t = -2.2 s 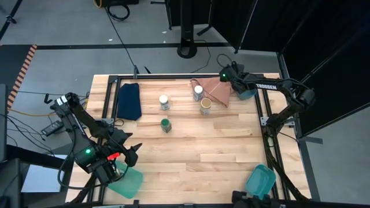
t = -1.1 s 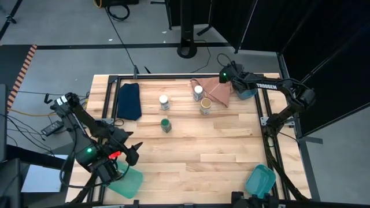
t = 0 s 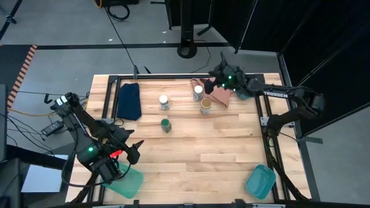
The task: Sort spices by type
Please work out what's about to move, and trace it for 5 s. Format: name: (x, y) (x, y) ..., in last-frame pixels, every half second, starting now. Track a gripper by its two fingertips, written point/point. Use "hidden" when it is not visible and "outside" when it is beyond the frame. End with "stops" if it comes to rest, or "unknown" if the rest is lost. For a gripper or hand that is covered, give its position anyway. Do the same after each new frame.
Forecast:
white-capped spice bottle: (198, 93) (198, 93) (198, 93) (198, 93) (198, 93) (199, 92) (202, 80) (212, 78) (218, 101) (224, 134) (235, 144)
robot's left gripper: (135, 131)/(144, 140) (135, 130)/(144, 140) (135, 130)/(144, 140) (135, 130)/(144, 139) (135, 129)/(145, 139) (135, 129)/(145, 139) (136, 128)/(145, 138) (137, 124)/(147, 134) (138, 120)/(148, 128) (138, 115)/(149, 123) (139, 113)/(150, 121)
robot's right gripper: (200, 79)/(208, 72) (200, 80)/(210, 73) (192, 86)/(202, 80) (192, 90)/(200, 84) (195, 90)/(201, 87) (195, 89)/(201, 86) (200, 76)/(206, 74) (211, 75)/(217, 71) (216, 97)/(220, 92) (223, 136)/(225, 130) (236, 159)/(239, 154)

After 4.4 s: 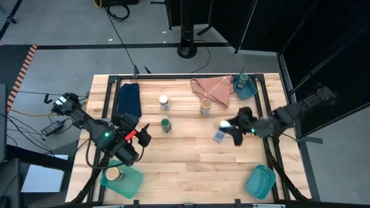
white-capped spice bottle: (221, 132) (233, 142) (244, 153) (255, 163) (256, 168) (257, 169) hidden hidden (261, 171) stops
robot's right gripper: (220, 129)/(223, 123) (234, 155)/(236, 151) (246, 161)/(251, 157) (255, 163)/(262, 157) (254, 170)/(261, 164) (255, 171)/(261, 165) (253, 172)/(259, 166) (252, 169)/(258, 163) (230, 143)/(237, 135) (207, 121)/(216, 112) (200, 99)/(209, 92)

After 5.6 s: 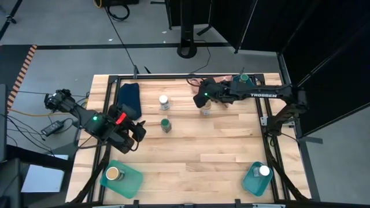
tan-lidded spice jar: (205, 106) (205, 106) (205, 106) (205, 106) (205, 106) (205, 106) (205, 107) (203, 107) (198, 108) (189, 107) (182, 108)
robot's left gripper: (135, 113)/(145, 121) (136, 113)/(146, 122) (136, 113)/(146, 121) (136, 113)/(146, 121) (136, 113)/(146, 121) (136, 113)/(146, 121) (136, 113)/(146, 121) (137, 113)/(147, 122) (140, 113)/(150, 122) (151, 114)/(157, 127) (159, 106)/(164, 120)
robot's right gripper: (199, 96)/(208, 90) (194, 102)/(205, 95) (196, 103)/(208, 97) (198, 104)/(209, 98) (199, 107)/(210, 101) (198, 107)/(209, 102) (200, 107)/(208, 102) (199, 108)/(208, 104) (193, 106)/(201, 102) (186, 101)/(193, 96) (182, 107)/(189, 100)

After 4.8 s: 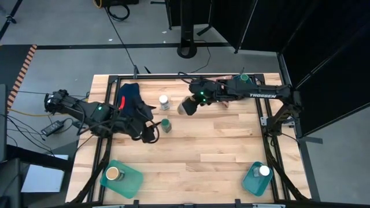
tan-lidded spice jar: (184, 106) (180, 110) (180, 111) (180, 113) (179, 115) (177, 115) (163, 132) (151, 148) (150, 149) (149, 145) (148, 140)
robot's left gripper: (156, 108)/(161, 121) (168, 111)/(171, 124) (174, 111)/(176, 125) (178, 108)/(180, 120) (183, 112)/(184, 124) (182, 111)/(183, 121) (167, 126)/(166, 138) (155, 147)/(154, 159) (155, 145)/(158, 157) (152, 137)/(156, 150) (152, 132)/(156, 145)
robot's right gripper: (183, 104)/(190, 98) (180, 108)/(186, 101) (179, 110)/(186, 103) (179, 112)/(185, 105) (176, 113)/(182, 105) (179, 108)/(184, 99) (185, 116)/(187, 105) (176, 142)/(176, 129) (170, 145)/(169, 130) (159, 146)/(159, 130) (156, 146)/(157, 129)

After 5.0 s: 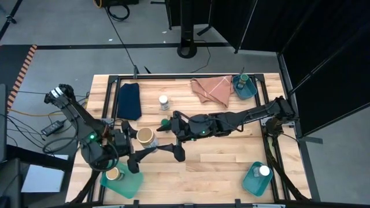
tan-lidded spice jar: (148, 140) (151, 136) (153, 132) (156, 130) (155, 129) (155, 129) (156, 130) stops
robot's left gripper: (152, 132)/(156, 145) (152, 126)/(156, 140) (158, 125)/(161, 139) (160, 124)/(163, 138) (157, 117)/(162, 132) (141, 119)/(144, 135) (131, 112)/(130, 128) (133, 117)/(132, 134) (145, 121)/(144, 138) (152, 121)/(151, 139) (155, 121)/(153, 138)

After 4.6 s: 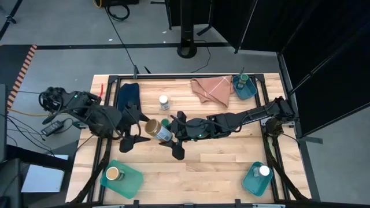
tan-lidded spice jar: (158, 131) (159, 131) (159, 131) (160, 131) (158, 131) (151, 133) (140, 151) (130, 170) (124, 181) (124, 180) (127, 181)
robot's left gripper: (151, 121)/(150, 139) (156, 120)/(154, 137) (160, 123)/(156, 139) (160, 125)/(157, 138) (160, 124)/(158, 137) (149, 125)/(148, 137) (136, 148)/(134, 161) (128, 168)/(127, 182) (124, 173)/(123, 186) (125, 172)/(125, 185) (128, 173)/(127, 185)
robot's right gripper: (160, 143)/(162, 130) (160, 143)/(162, 130) (160, 143)/(162, 130) (160, 143)/(162, 130) (160, 146)/(162, 131) (172, 149)/(174, 136) (180, 149)/(181, 137) stops

